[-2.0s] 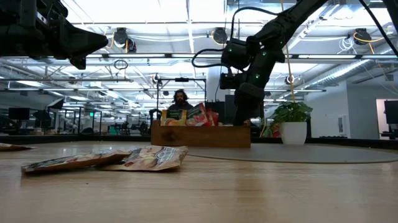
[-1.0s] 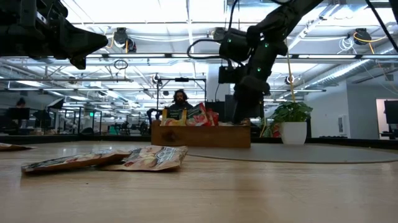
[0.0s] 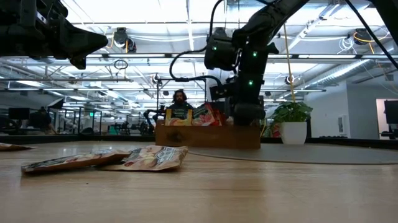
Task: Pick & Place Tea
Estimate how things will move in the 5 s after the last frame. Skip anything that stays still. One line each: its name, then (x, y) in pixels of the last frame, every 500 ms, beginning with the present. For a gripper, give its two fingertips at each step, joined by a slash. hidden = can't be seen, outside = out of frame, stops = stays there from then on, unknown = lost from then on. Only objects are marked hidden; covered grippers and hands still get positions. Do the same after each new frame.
beige tea packet: (147, 159) (147, 159) (147, 159) (147, 159) (147, 159) (146, 158) (143, 158) (140, 158) (138, 157) (114, 157) (104, 158)
beige tea packet: (76, 161) (76, 161) (76, 161) (76, 161) (76, 161) (75, 161) (68, 161) (61, 160) (57, 160) (38, 159) (30, 158)
robot's right gripper: (241, 127)/(241, 127) (234, 120)/(234, 120) (228, 102)/(228, 102) (211, 93)/(206, 101) (200, 116)/(197, 132) (194, 141)/(192, 152) (200, 152)/(198, 155) (199, 155)/(199, 155) (187, 142)/(189, 151) (183, 160)/(183, 164) (181, 167)/(181, 167)

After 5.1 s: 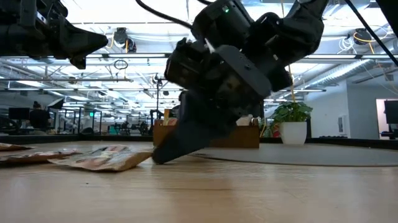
beige tea packet: (9, 147) (9, 147) (9, 147) (9, 147) (9, 147) (9, 147) (9, 147) (9, 147) (11, 147) (11, 144) (66, 113)
robot's left gripper: (110, 40)/(109, 38) (110, 40)/(109, 38) (110, 40)/(109, 38) (110, 40)/(109, 38) (110, 40)/(109, 38) (107, 35)/(105, 33) (61, 104)/(58, 103) outside outside outside outside
robot's right gripper: (179, 160)/(179, 160) (188, 118)/(183, 114) (183, 150)/(166, 124) (178, 123)/(173, 109) (249, 28)/(249, 29) (298, 30)/(298, 30) (299, 36)/(299, 36) (299, 38)/(299, 39) (300, 42)/(299, 42) stops

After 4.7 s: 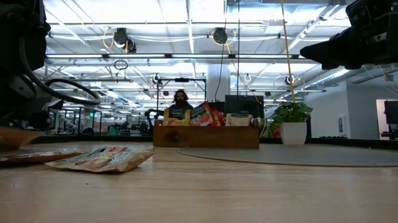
beige tea packet: (12, 138) (101, 96) (176, 56) hidden hidden hidden hidden hidden (205, 56) (212, 48) (227, 67)
robot's left gripper: outside (59, 132)/(58, 132) (171, 61)/(171, 61) (182, 76)/(182, 76) (188, 71)/(188, 71) (185, 72)/(185, 72) (184, 73)/(184, 73) (185, 73)/(185, 73) (199, 67)/(199, 67) (203, 49)/(203, 49) (207, 41)/(207, 40)
robot's right gripper: (300, 44)/(300, 44) (299, 44)/(299, 44) (282, 54)/(282, 54) (240, 56)/(242, 62) (211, 58)/(212, 67) (208, 50)/(208, 60) (207, 49)/(208, 59) (207, 57)/(207, 57) (207, 55)/(207, 55) (217, 24)/(217, 24) (242, 46)/(242, 46)

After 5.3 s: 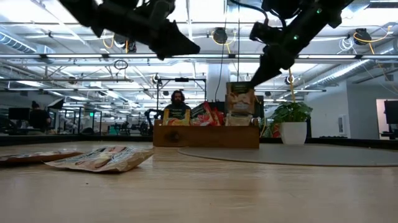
beige tea packet: (30, 157) (30, 157) (30, 157) (30, 157) (30, 157) (30, 157) (30, 157) (30, 157) (30, 157) (66, 155) (92, 153)
beige tea packet: (240, 98) (236, 114) (237, 123) (238, 123) (239, 124) (239, 126) stops
robot's left gripper: (203, 50)/(203, 50) (191, 57)/(191, 57) (190, 58)/(191, 58) (190, 60)/(190, 60) (189, 62)/(189, 62) (189, 65)/(189, 64) (148, 92)/(141, 86) (59, 111)/(33, 95) outside (23, 164)/(11, 166) (89, 133)/(88, 135)
robot's right gripper: (252, 78)/(252, 78) (247, 94)/(247, 94) (248, 103)/(248, 103) (249, 103)/(249, 103) (251, 104)/(251, 104) (244, 97)/(246, 95) (237, 81)/(239, 81) (237, 85)/(239, 85) stops

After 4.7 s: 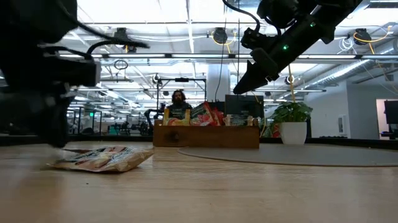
beige tea packet: (91, 153) (92, 153) (95, 153) (98, 153) (102, 152) (102, 152) (108, 152) (126, 150) (155, 125) (187, 87) (192, 76)
robot's left gripper: (64, 147)/(60, 150) (76, 144)/(75, 146) (76, 133)/(73, 132) (77, 164)/(74, 166) (78, 148)/(77, 149) (119, 132)/(113, 139) (119, 153)/(112, 164) (121, 167)/(119, 170) (159, 105)/(159, 106) (190, 79)/(189, 80) (185, 81)/(185, 82)
robot's right gripper: (237, 85)/(239, 85) (237, 85)/(239, 85) (237, 85)/(239, 85) (237, 85)/(239, 85) (237, 85)/(239, 85) (237, 85)/(239, 85) (237, 85)/(239, 85) (238, 86)/(240, 85) (235, 83)/(237, 84) (218, 75)/(219, 80) (214, 73)/(214, 81)

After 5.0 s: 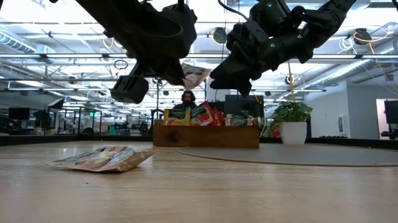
beige tea packet: (192, 76) (197, 73) (197, 74) (197, 87) (224, 96) (238, 114) (238, 124) (238, 125) stops
robot's left gripper: (185, 81)/(185, 82) (189, 80)/(189, 81) (192, 81)/(191, 82) (202, 66)/(203, 79) (164, 53)/(170, 57) (157, 71)/(166, 72) (157, 71)/(165, 73) (156, 72)/(165, 73) (156, 73)/(165, 74) (143, 93)/(126, 79) (92, 162)/(66, 147)
robot's right gripper: (214, 73)/(214, 81) (211, 60)/(210, 69) (212, 63)/(211, 64) (211, 71)/(211, 71) (240, 63)/(240, 63) (245, 96)/(245, 96) (246, 106)/(246, 106) (248, 104)/(248, 104) (246, 103)/(247, 100) (231, 68)/(233, 70) (231, 66)/(232, 68)

